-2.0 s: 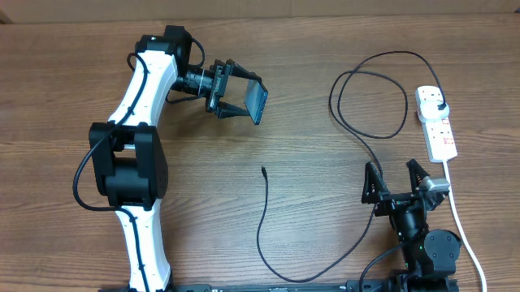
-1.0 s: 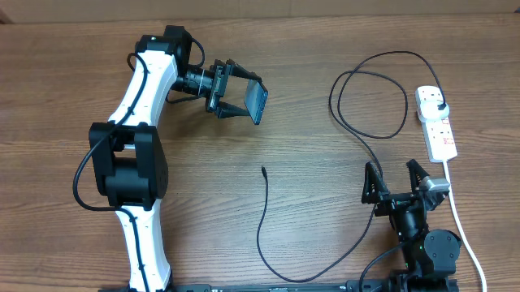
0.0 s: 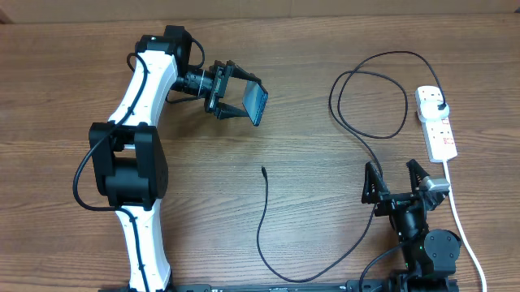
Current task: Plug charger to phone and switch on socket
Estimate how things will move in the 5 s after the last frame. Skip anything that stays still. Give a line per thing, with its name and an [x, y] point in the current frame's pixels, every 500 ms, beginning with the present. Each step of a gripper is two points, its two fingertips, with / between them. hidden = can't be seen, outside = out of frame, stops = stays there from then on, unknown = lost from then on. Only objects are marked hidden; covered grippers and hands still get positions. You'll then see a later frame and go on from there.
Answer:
blue-screen smartphone: [255, 103] [254, 104] [253, 105] [253, 105] [252, 106] [251, 108] [249, 110] [239, 114] [229, 116] [227, 114] [227, 109]
robot's left gripper: [251, 110]/[259, 81] [250, 111]/[258, 82] [248, 112]/[258, 84] [248, 112]/[258, 84] [248, 113]/[258, 85] [248, 114]/[259, 87] [246, 116]/[257, 89] [231, 122]/[246, 99] [218, 123]/[235, 103] [217, 116]/[235, 97] [216, 110]/[235, 91]

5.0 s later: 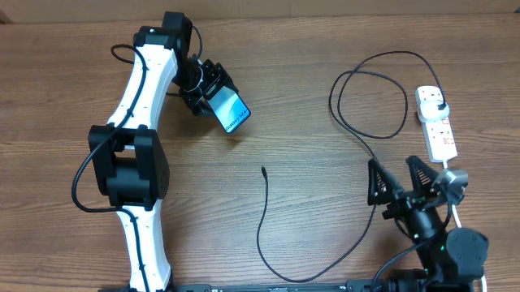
blue-screen smartphone: [227, 109] [228, 109] [229, 110] [247, 116] [265, 125] [280, 132] [291, 138] [295, 140] [298, 139] [299, 137] [299, 135]
robot's left gripper: [216, 111]/[235, 91] [216, 111]/[235, 91] [219, 116]/[235, 94] [238, 123]/[254, 101] [255, 131]/[272, 109] [272, 138]/[289, 116] [285, 143]/[302, 121] [290, 144]/[307, 121] stops
robot's right gripper: [373, 160]/[409, 156] [341, 116]/[361, 106] [324, 110]/[326, 122] [292, 122]/[303, 135] [284, 124]/[301, 137] [286, 125]/[304, 139] [289, 126]/[306, 139] [293, 128]/[304, 137] [295, 131]/[303, 138] [297, 132]/[302, 136] [301, 134]/[302, 134]

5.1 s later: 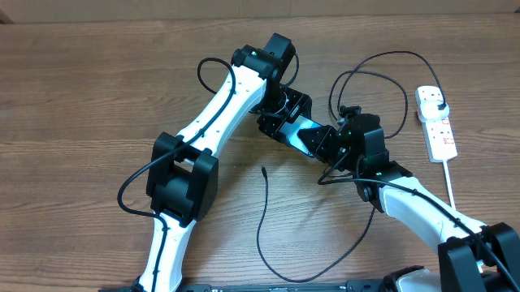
blue-screen smartphone: [299, 135] [299, 134] [298, 133] [290, 115] [282, 110] [285, 102] [289, 93] [292, 86] [295, 82] [298, 81] [301, 83]
robot's left gripper: [292, 142]/[309, 119] [291, 141]/[308, 118] [256, 125]/[275, 96] [241, 100]/[263, 68] [239, 101]/[265, 64] [249, 103]/[277, 66] [253, 99]/[283, 66] [254, 87]/[280, 50] [260, 81]/[285, 47] [269, 80]/[293, 49] [278, 82]/[306, 50]
robot's right gripper: [301, 134]/[302, 134] [301, 134]/[302, 134] [302, 134]/[302, 134] [295, 117]/[295, 117] [291, 113]/[291, 113] [291, 99]/[291, 99] [292, 97]/[292, 97] [297, 89]/[297, 89] [299, 87]/[299, 87] [303, 86]/[303, 86] [304, 87]/[304, 87]

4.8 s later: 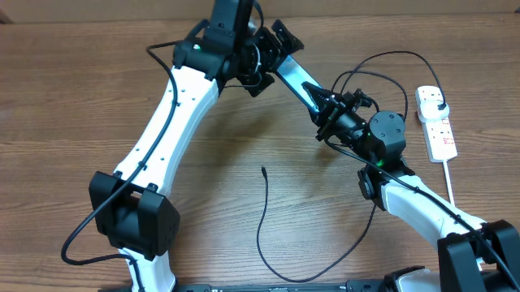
blue-screen smartphone: [300, 83] [304, 84] [306, 84] [308, 84] [310, 84] [312, 81] [314, 78] [311, 80] [308, 82] stops
robot's left gripper: [275, 77]/[302, 45] [279, 81]/[307, 50] [286, 84]/[315, 54] [286, 84]/[316, 54] [288, 78]/[317, 49] [287, 78]/[316, 49] [291, 73]/[311, 52] [295, 70]/[313, 50] [286, 75]/[314, 46] [290, 67]/[306, 50] [292, 62]/[301, 54]
robot's right gripper: [304, 87]/[304, 87] [306, 86]/[306, 86] [307, 83]/[307, 83] [307, 80]/[307, 80] [307, 80]/[307, 80] [309, 78]/[308, 78] [311, 76]/[311, 76] [313, 73]/[313, 73] [306, 81]/[306, 81] stops

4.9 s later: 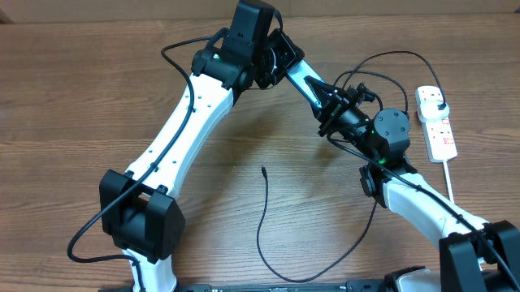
blue-screen smartphone: [305, 82] [305, 83] [304, 84] [288, 80] [257, 71] [227, 68] [199, 72] [183, 72] stops
robot's left gripper: [292, 63]/[301, 53] [297, 57]/[300, 54] [295, 59]/[297, 57] [279, 52]/[279, 51] [270, 48]/[271, 48] [222, 41]/[222, 41] [200, 43]/[200, 43] [188, 45]/[188, 45] stops
robot's right gripper: [305, 82]/[305, 82] [307, 80]/[306, 80] [303, 81]/[298, 90] [304, 79]/[295, 94] [301, 85]/[294, 100] [300, 87]/[295, 99] [290, 91]/[289, 104] [283, 116]/[297, 125] [267, 142]/[288, 146] [264, 159]/[282, 160] [258, 172]/[279, 170]

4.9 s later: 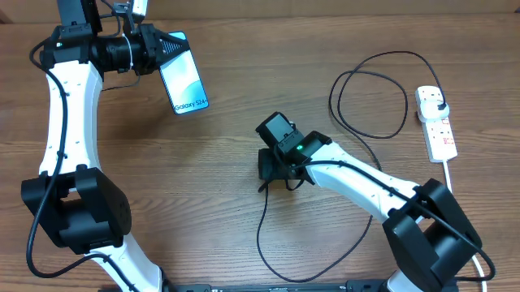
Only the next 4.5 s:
blue-screen smartphone: [183, 73] [183, 73] [183, 73] [182, 73] [183, 72] [179, 54] [177, 33] [184, 26] [195, 25] [198, 27]
black charger cable plug: hidden hidden hidden hidden hidden [231, 109] [220, 95] [214, 77] [214, 72] [214, 71]
robot's left gripper: [186, 46]/[187, 46] [186, 46]/[186, 46] [186, 46]/[186, 46] [186, 46]/[186, 46] [187, 44]/[187, 44] [184, 24]/[184, 24] outside outside outside outside
robot's right gripper: [262, 168]/[282, 168] [254, 182]/[274, 179] [252, 180]/[269, 177] [262, 180]/[263, 180] [257, 180]/[258, 180] [232, 120]/[232, 120] [223, 105]/[223, 105] [218, 90]/[218, 90] [218, 83]/[218, 83] [218, 83]/[218, 83]

